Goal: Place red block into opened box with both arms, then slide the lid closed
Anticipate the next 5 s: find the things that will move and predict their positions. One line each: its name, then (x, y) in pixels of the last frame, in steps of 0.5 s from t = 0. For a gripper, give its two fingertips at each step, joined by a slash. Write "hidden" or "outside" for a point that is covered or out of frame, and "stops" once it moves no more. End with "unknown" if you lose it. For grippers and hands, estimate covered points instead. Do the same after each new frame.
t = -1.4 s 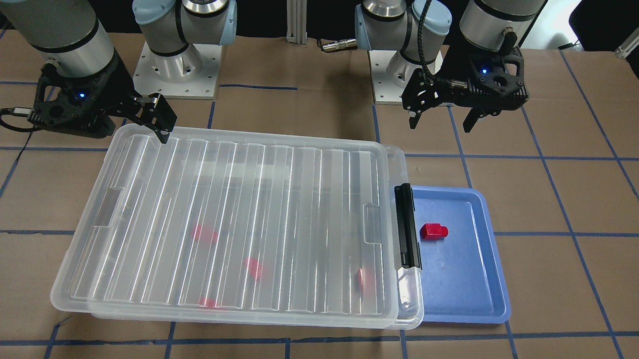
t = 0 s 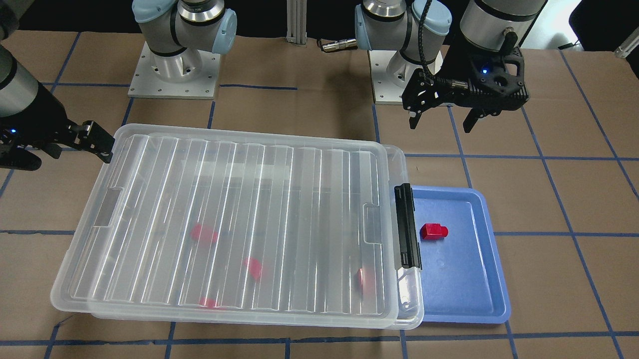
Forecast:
clear plastic lid: (237, 223) (236, 223) (235, 223) (235, 223) (209, 222) (182, 220) (158, 218) (134, 216) (123, 215) stops
robot's left gripper: (463, 130)/(413, 126) (463, 129)/(414, 125) (464, 129)/(415, 125) (466, 131)/(416, 123) (466, 140)/(419, 119) (477, 150)/(443, 116) (471, 153)/(456, 115) (475, 164)/(465, 126) (476, 198)/(467, 159) (465, 227)/(457, 189) (444, 243)/(438, 206)
robot's right gripper: (111, 158)/(63, 153) (112, 172)/(68, 168) (112, 178)/(69, 174) (107, 178)/(64, 174) (92, 175)/(49, 174) (59, 170)/(12, 171) (22, 168)/outside outside outside (51, 136)/outside (132, 133)/(80, 123)

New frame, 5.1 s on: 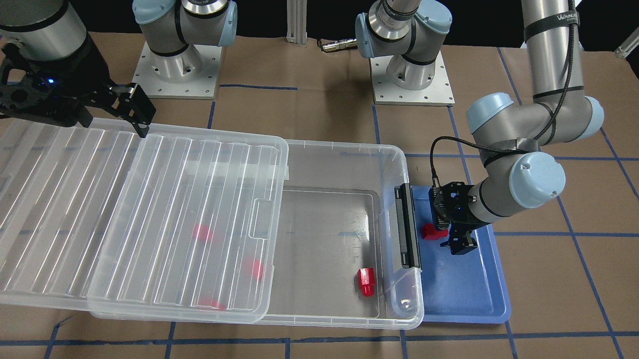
red block: (433, 231) (435, 232) (437, 233) (434, 229) (417, 213) (401, 198) (381, 207) (360, 220) (343, 229) stops
robot's left gripper: (442, 243)/(436, 208) (432, 242)/(427, 209) (431, 238)/(428, 221) (442, 239)/(439, 225) (447, 223)/(444, 207) (406, 208)/(403, 192) (364, 215)/(361, 200) (350, 228)/(347, 214) (341, 235)/(339, 222) (341, 245)/(336, 215) (355, 226)/(344, 187)
robot's right gripper: (142, 133)/(90, 123) (157, 132)/(106, 123) (159, 133)/(108, 124) (159, 133)/(109, 124) (160, 133)/(109, 125) (160, 134)/(110, 125) (160, 134)/(110, 125) (160, 134)/(110, 125) (160, 134)/(109, 125) (155, 135)/(105, 126) (84, 137)/(31, 131)

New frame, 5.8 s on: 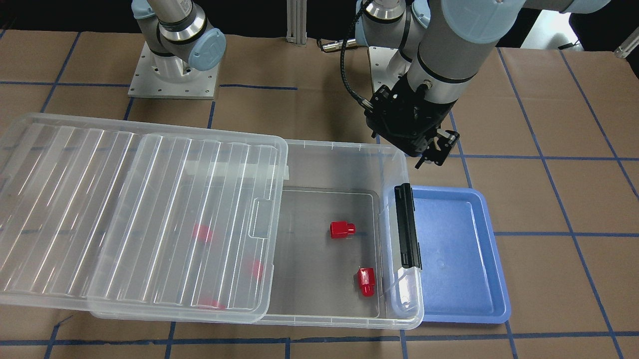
clear plastic lid: (123, 215) (127, 216) (131, 216) (140, 217) (164, 218) (185, 220) (200, 221) (216, 223) (223, 223) stops
robot's left gripper: (414, 165)/(375, 137) (441, 144)/(391, 139) (463, 134)/(412, 135) (480, 135)/(428, 137) stops
robot's right gripper: outside outside outside (3, 165)/outside (27, 164)/outside (50, 166)/(6, 165) (69, 170)/(24, 170) (85, 173)/(41, 174) (99, 171)/(56, 174) (126, 171)/(84, 174) (157, 162)/(111, 163)

